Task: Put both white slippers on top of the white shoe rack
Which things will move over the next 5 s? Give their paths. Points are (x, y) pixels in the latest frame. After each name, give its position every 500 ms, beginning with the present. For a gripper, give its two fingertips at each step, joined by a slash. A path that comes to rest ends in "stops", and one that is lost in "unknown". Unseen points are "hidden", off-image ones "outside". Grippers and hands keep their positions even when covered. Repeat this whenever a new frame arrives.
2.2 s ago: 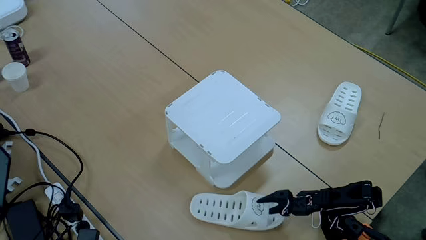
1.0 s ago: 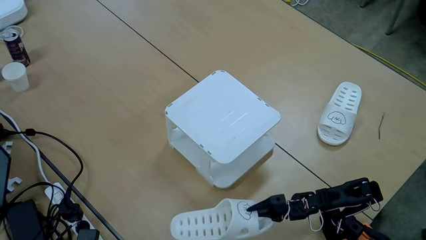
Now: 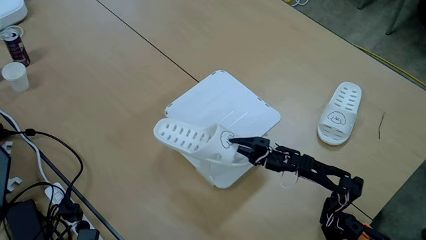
white slipper with dog drawing: (202, 142) (205, 122) (215, 113) (209, 120) (208, 124) (207, 128) stops
gripper: (231, 141)/(231, 142) (228, 122)/(228, 123) (233, 114)/(233, 115) (229, 119)/(229, 120) (229, 119)/(229, 121) (223, 127)/(222, 135) (223, 132)/(223, 140) (225, 134)/(226, 142) (235, 135)/(235, 143) (301, 89)/(298, 96) (341, 111)/(336, 118)

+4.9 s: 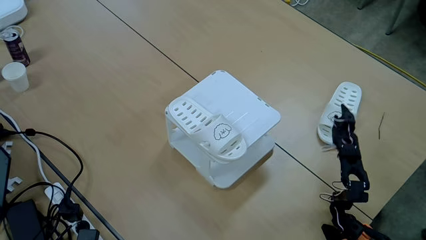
white slipper with dog drawing: (340, 114) (340, 114) (340, 114) (340, 114) (340, 114) (341, 113) (341, 112) (338, 105) (330, 78) (286, 80) (253, 89)
gripper: (342, 105)/(337, 112) (337, 122)/(333, 129) (334, 128)/(330, 135) (332, 123)/(328, 129) (337, 119)/(333, 125) (338, 116)/(334, 122) (339, 116)/(338, 116) (341, 104)/(341, 105) (332, 80)/(332, 81) (296, 80)/(295, 81) (262, 97)/(261, 97)

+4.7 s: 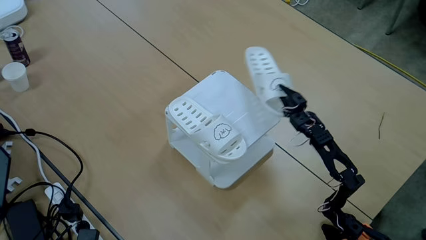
white slipper with dog drawing: (268, 81) (244, 95) (237, 99) (236, 101) (237, 105) (239, 109) stops
gripper: (278, 87)/(277, 88) (259, 99)/(258, 100) (253, 103)/(253, 104) (252, 104)/(251, 105) (251, 104)/(249, 111) (254, 112)/(252, 119) (257, 110)/(256, 117) (268, 119)/(266, 126) (276, 132)/(276, 132) (276, 136)/(276, 136) (272, 134)/(272, 135)

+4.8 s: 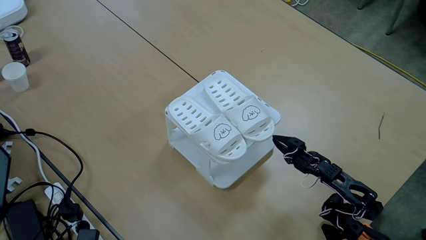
gripper: (273, 136)/(273, 137) (269, 132)/(269, 133) (269, 132)/(269, 133) (269, 132)/(269, 133) (268, 132)/(268, 132) (279, 138)/(279, 138) (289, 141)/(288, 141) (327, 143)/(326, 143) (376, 180)/(376, 180) (380, 185)/(380, 185) (380, 185)/(380, 185)

